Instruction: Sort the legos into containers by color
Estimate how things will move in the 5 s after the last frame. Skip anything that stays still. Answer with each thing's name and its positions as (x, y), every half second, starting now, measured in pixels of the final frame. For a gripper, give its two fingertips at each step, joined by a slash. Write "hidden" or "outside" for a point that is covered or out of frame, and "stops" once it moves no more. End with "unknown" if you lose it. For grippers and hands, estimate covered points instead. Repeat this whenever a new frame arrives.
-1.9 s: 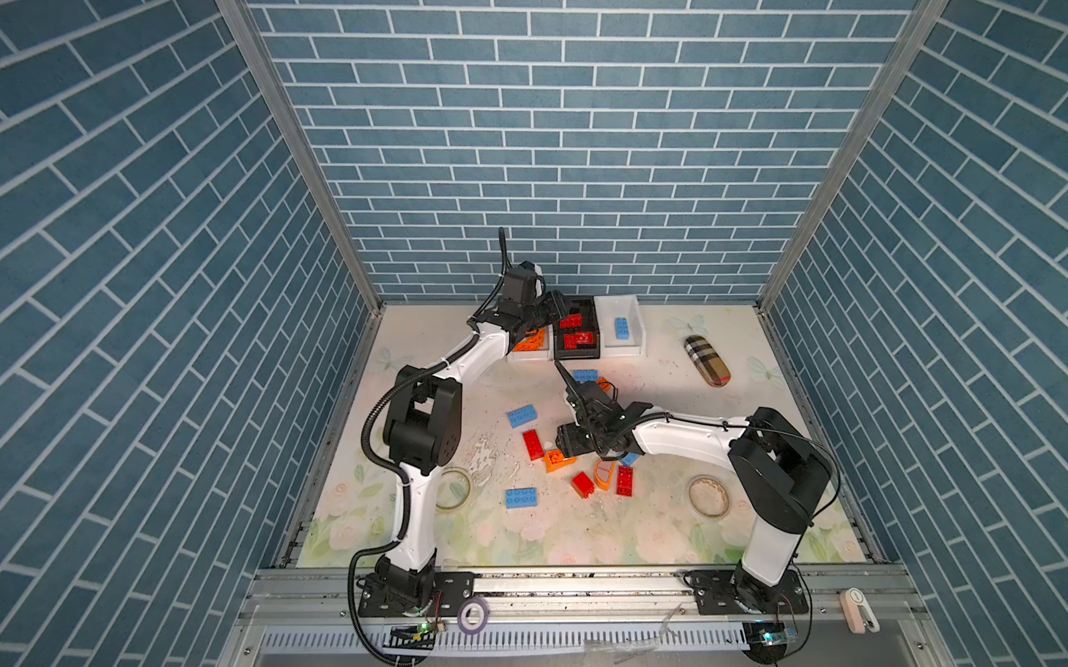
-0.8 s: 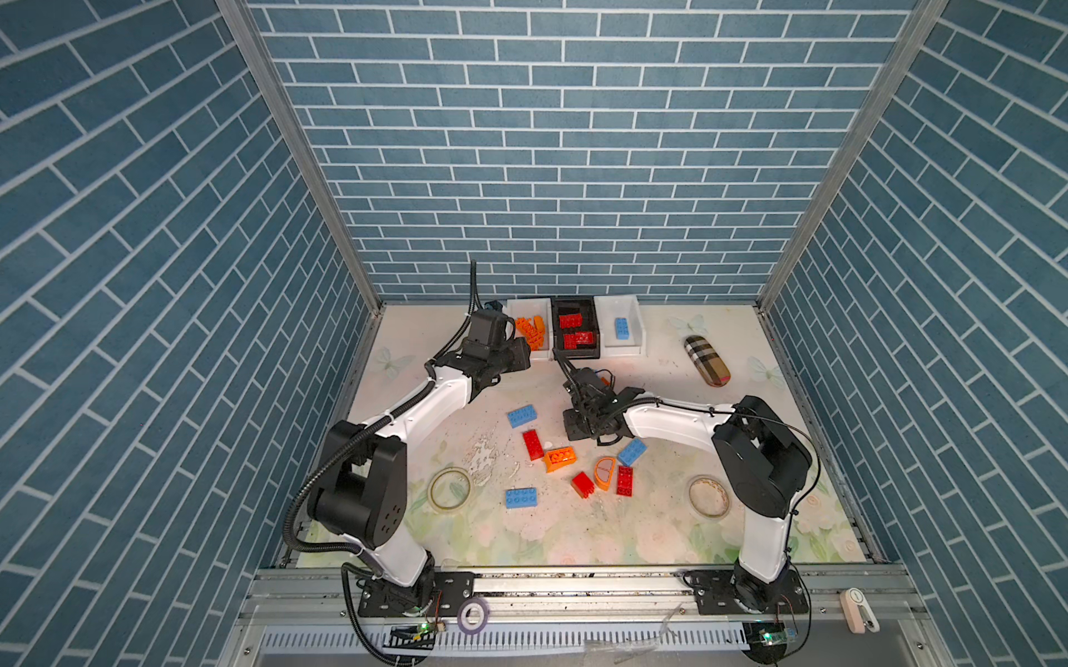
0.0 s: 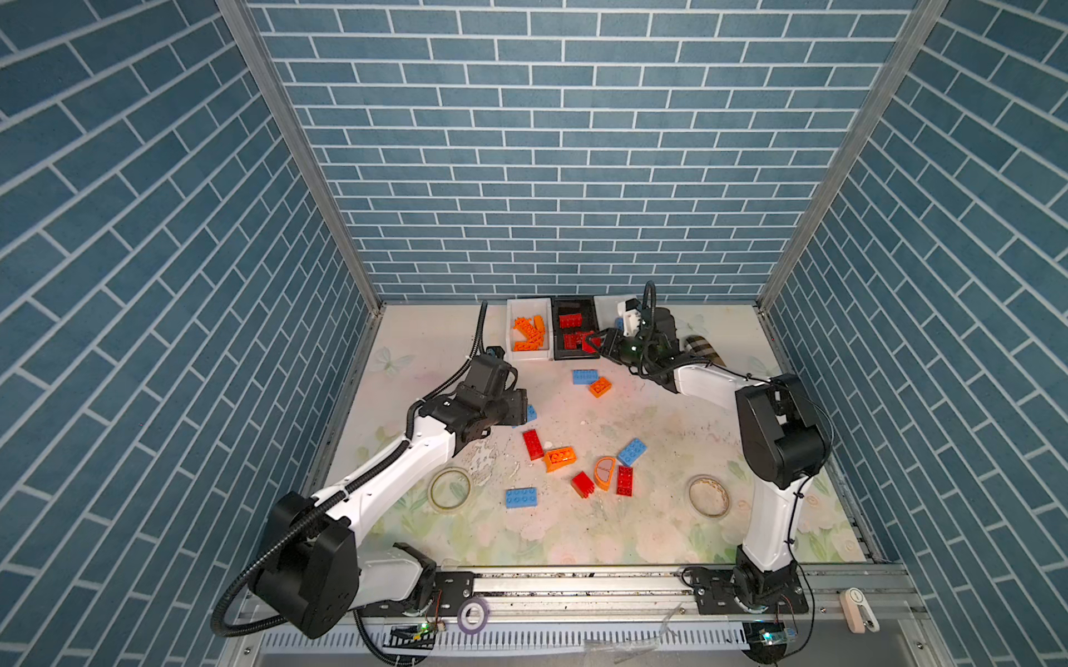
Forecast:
red arch lego: (591, 342) (587, 317) (581, 314) (569, 328) (567, 328) (567, 328) (567, 328) (567, 328) hidden hidden hidden
robot's left gripper: (499, 403)/(527, 403) (497, 439)/(528, 440) (499, 476)/(534, 478) (503, 496)/(538, 497) (503, 500)/(537, 499) (507, 500)/(536, 500) (517, 465)/(546, 466) (543, 407)/(571, 410) (569, 365)/(595, 370) (596, 331)/(620, 336) (610, 306)/(632, 312)
robot's right gripper: (586, 339)/(592, 343) (584, 306)/(589, 310) (581, 304)/(588, 310) (581, 305)/(592, 312) (580, 306)/(593, 315) (582, 309)/(595, 317) (591, 313)/(606, 320) (610, 341)/(627, 345) (629, 377)/(650, 380) (621, 439)/(643, 439) (626, 459)/(649, 459)

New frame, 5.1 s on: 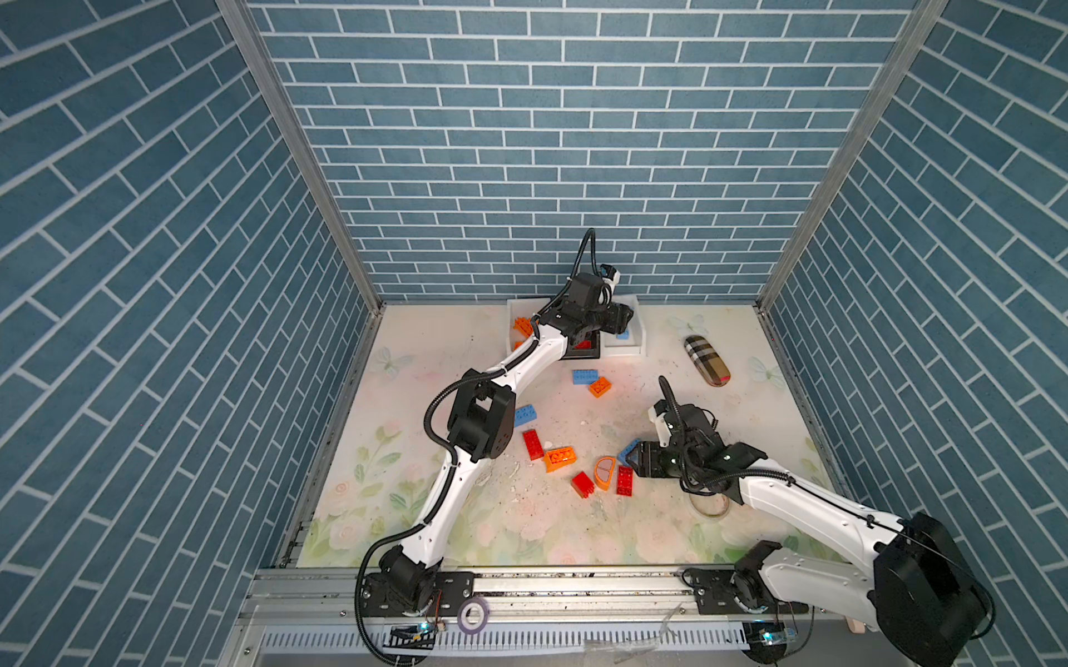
orange arch lego: (604, 474) (604, 474) (604, 474) (604, 475) hidden (602, 475) hidden hidden (602, 405) (584, 360) (554, 330)
robot's left gripper: (610, 307)/(631, 312) (608, 314)/(628, 318) (607, 316)/(627, 321) (604, 315)/(627, 320) (597, 314)/(621, 319) (573, 318)/(600, 323) (558, 337)/(586, 342) (549, 342)/(578, 347) (529, 355)/(559, 360) (518, 382)/(548, 389) (497, 408)/(528, 413)
robot's right gripper: (627, 458)/(650, 459) (624, 460)/(647, 460) (607, 466)/(632, 461) (595, 470)/(621, 469) (591, 478)/(616, 479) (577, 472)/(602, 470) (588, 477)/(608, 475) (592, 471)/(608, 469) (596, 416)/(609, 417) (576, 365)/(587, 365) (545, 335)/(553, 334)

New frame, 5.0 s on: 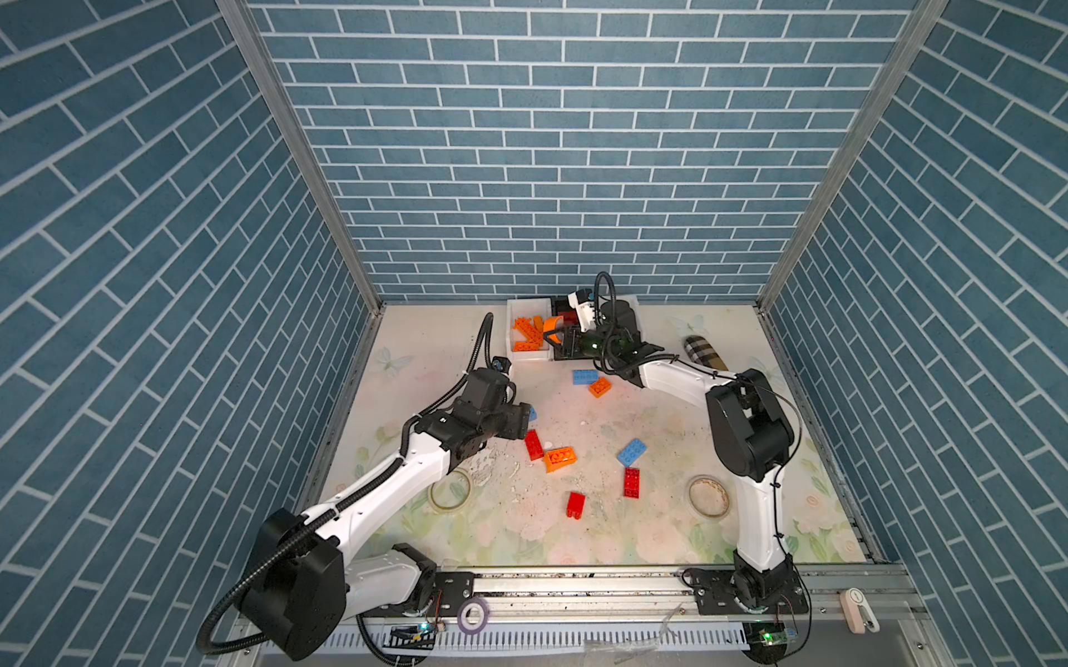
orange arch lego: (554, 330) (549, 317) (544, 314) (535, 329) stops
long orange lego brick: (561, 459) (561, 459) (561, 459) (561, 459) (561, 459) (561, 459) hidden hidden hidden (564, 437) (538, 382)
robot's left gripper: (497, 408)/(528, 413) (494, 433)/(525, 437) (502, 441)/(531, 446) (516, 437)/(543, 447) (534, 435)/(557, 455) (550, 442)/(570, 467) (553, 445)/(570, 467) (554, 451)/(568, 470) (557, 454)/(566, 466) (560, 433)/(569, 442) (537, 382)/(549, 385)
robot's right gripper: (545, 335)/(553, 334) (539, 319)/(546, 322) (535, 313)/(543, 316) (533, 311)/(546, 316) (537, 315)/(551, 319) (568, 317)/(580, 322) (591, 347)/(605, 352) (603, 344)/(618, 349) (607, 349)/(622, 354) (619, 361)/(637, 365) (633, 399)/(654, 401)

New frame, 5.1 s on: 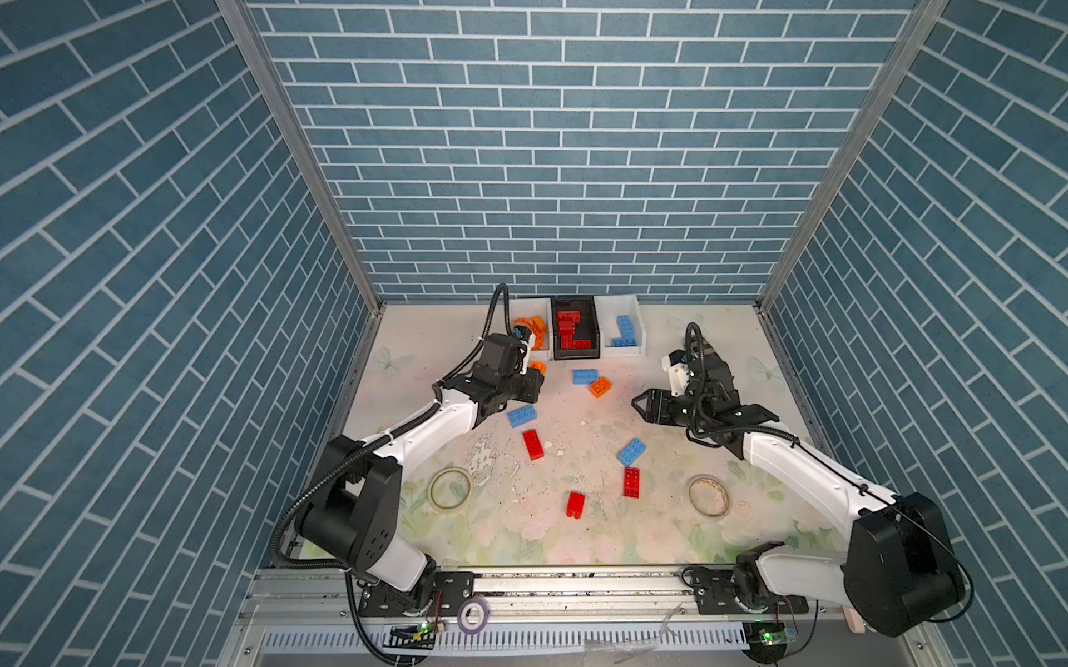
long red lego brick: (631, 482) (631, 482) (631, 482) (631, 482) hidden hidden hidden (629, 472) (622, 426) (614, 377) (599, 334)
long orange lego brick: (534, 375) (526, 328) (527, 305) (532, 310) (534, 318) stops
robot's left gripper: (531, 377)/(543, 379) (523, 332)/(534, 332) (525, 308)/(535, 306) (530, 315)/(539, 312) (531, 313)/(542, 308) (529, 316)/(543, 310) (530, 301)/(545, 297) (529, 322)/(545, 318) (523, 340)/(540, 339) (514, 375)/(534, 375) (515, 399)/(540, 399)
robot's right gripper: (632, 403)/(654, 405) (621, 439)/(645, 439) (621, 467)/(646, 466) (618, 471)/(644, 470) (615, 486)/(643, 484) (614, 489)/(642, 487) (618, 487)/(637, 485) (623, 476)/(636, 476) (630, 433)/(641, 436) (612, 378)/(620, 381) (593, 331)/(598, 335)

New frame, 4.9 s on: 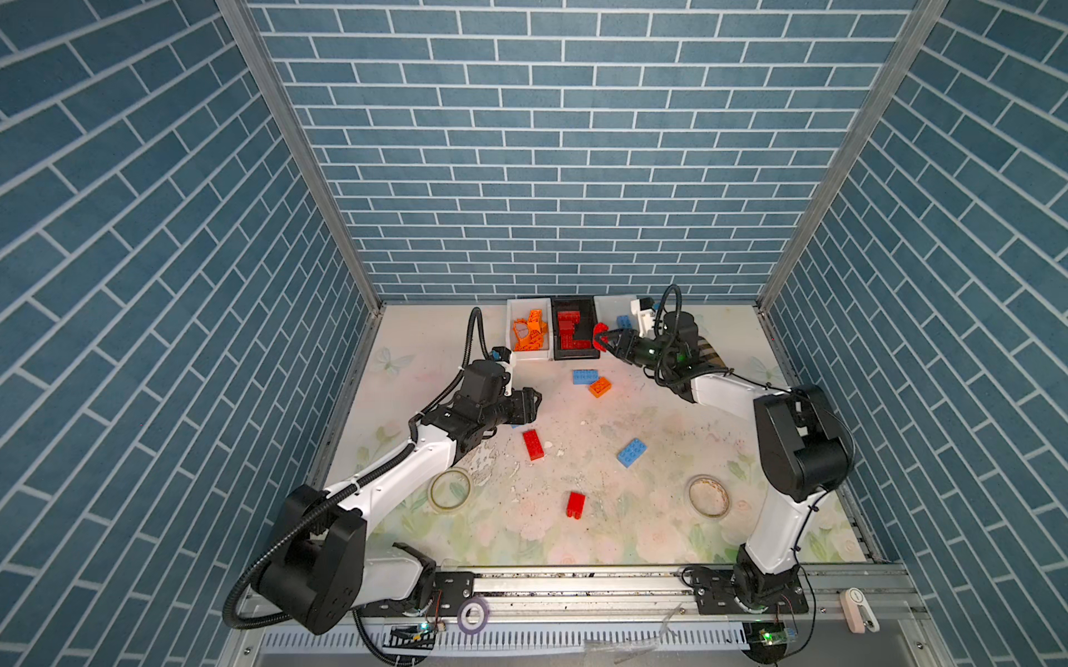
long red lego brick: (601, 337) (587, 318) (582, 327) stops
robot's left gripper: (516, 397)/(541, 398) (507, 408)/(533, 405) (498, 418)/(527, 411) (502, 416)/(533, 407) (510, 407)/(541, 397) (509, 414)/(539, 402) (507, 417)/(536, 405) (508, 419)/(534, 410) (512, 413)/(536, 408) (531, 385)/(556, 382) (571, 343)/(593, 340)
robot's right gripper: (595, 336)/(600, 340) (584, 318)/(589, 321) (583, 313)/(591, 319) (584, 314)/(594, 320) (596, 316)/(607, 323) (603, 333)/(615, 340) (609, 333)/(622, 339) (613, 343)/(626, 350) (624, 347)/(637, 353) (637, 354)/(652, 360) (648, 386)/(664, 391)

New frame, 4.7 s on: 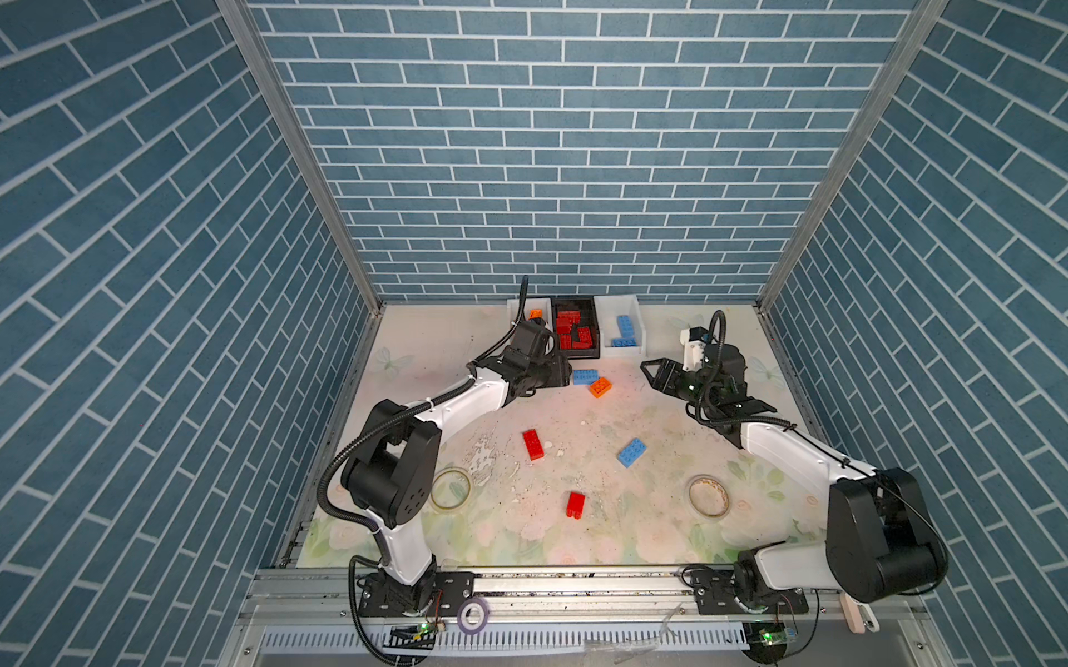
blue lego brick: hidden hidden (607, 305) (613, 310) (614, 315) stops
blue lego brick: (631, 452) (631, 452) (631, 452) (631, 452) (631, 452) (631, 452) (631, 452) (629, 453) (624, 449) (623, 425) (630, 369)
robot's left gripper: (546, 371)/(570, 369) (587, 331)/(607, 327) (603, 309)/(618, 301) (609, 309)/(621, 298) (609, 315)/(620, 304) (608, 315)/(619, 303) (606, 315)/(619, 303) (597, 297)/(615, 287) (556, 317)/(586, 311) (515, 349)/(548, 347) (495, 389)/(528, 388)
robot's right gripper: (643, 365)/(658, 370) (649, 400)/(665, 405) (641, 424)/(657, 428) (636, 437)/(653, 442) (627, 447)/(648, 454) (620, 451)/(647, 464) (620, 439)/(644, 454) (617, 442)/(637, 452) (617, 443)/(630, 448) (615, 415)/(626, 420) (627, 357)/(635, 362)

